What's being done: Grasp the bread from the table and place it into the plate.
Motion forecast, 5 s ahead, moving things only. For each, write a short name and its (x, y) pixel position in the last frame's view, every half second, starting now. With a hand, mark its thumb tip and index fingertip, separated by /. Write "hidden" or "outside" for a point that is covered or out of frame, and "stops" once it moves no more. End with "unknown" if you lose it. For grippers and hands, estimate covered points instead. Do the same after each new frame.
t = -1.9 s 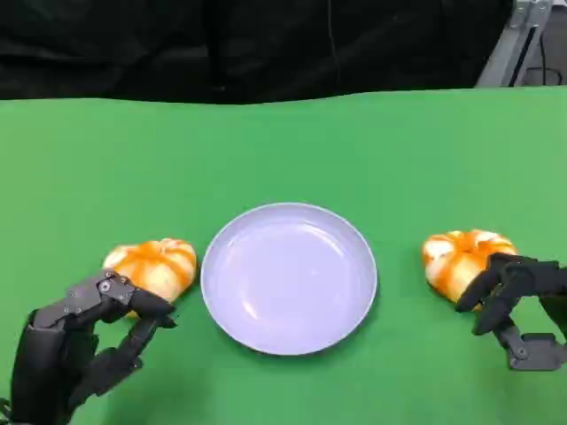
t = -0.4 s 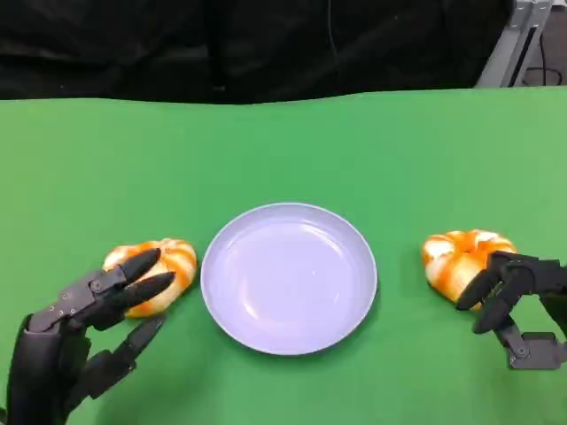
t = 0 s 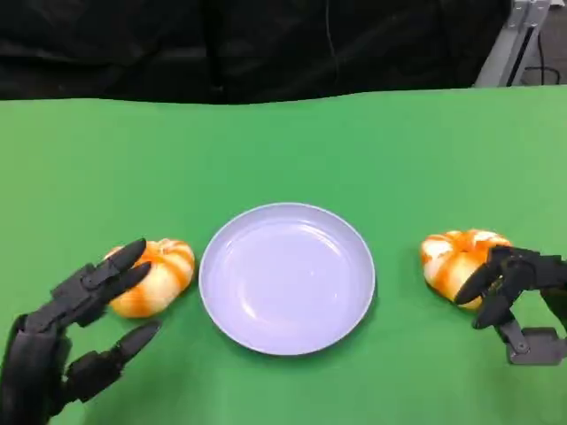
left robot hand: (159, 323)/(144, 241) (165, 351)/(156, 252) (167, 352)/(161, 253) (160, 307)/(153, 213) (160, 293)/(154, 205) (167, 306)/(164, 222) (167, 312)/(164, 230) (164, 315)/(162, 236) (164, 317)/(162, 240) (159, 317)/(165, 242) (153, 314)/(168, 245)

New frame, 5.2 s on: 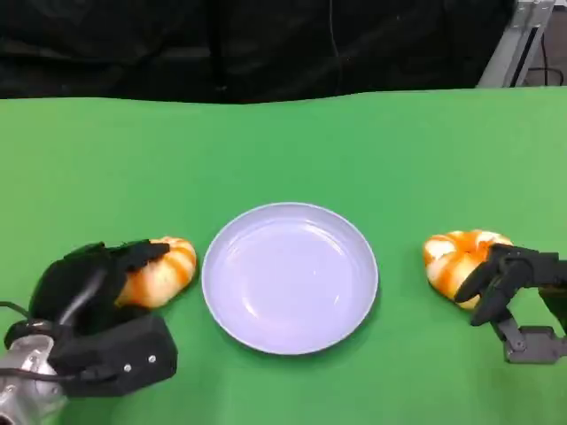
orange striped bread roll: (152, 272) (152, 273) (152, 273) (152, 272) (154, 272) (158, 266) (173, 260) (205, 258) (237, 256) (270, 259) (296, 271)
left robot hand: (152, 313)/(169, 247) (150, 313)/(170, 252) (151, 313)/(171, 254) (151, 312)/(171, 253) (152, 310)/(172, 252) (155, 304)/(175, 247) (167, 297)/(189, 240) (196, 297)/(221, 240) (224, 296)/(253, 239) (255, 299)/(287, 243) (278, 308)/(314, 252)

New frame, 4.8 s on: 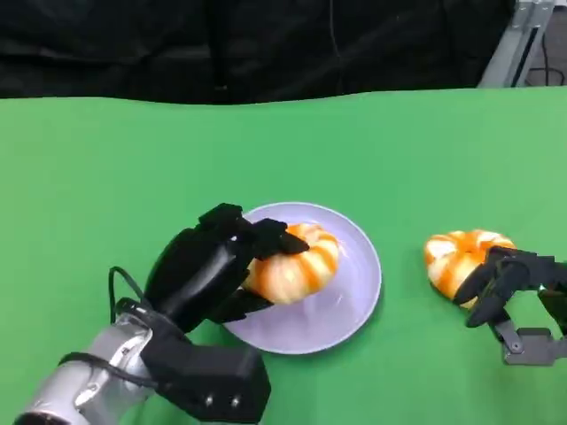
orange striped bread roll: (291, 264) (303, 282) (306, 280) (302, 302) stops
left robot hand: (274, 303)/(308, 247) (284, 316)/(322, 259) (287, 323)/(320, 244) (291, 320)/(315, 232) (260, 308)/(272, 207) (229, 296)/(230, 182) (198, 305)/(190, 202) (193, 310)/(175, 206) (189, 341)/(175, 241) (175, 331)/(175, 260) (161, 322)/(175, 279)

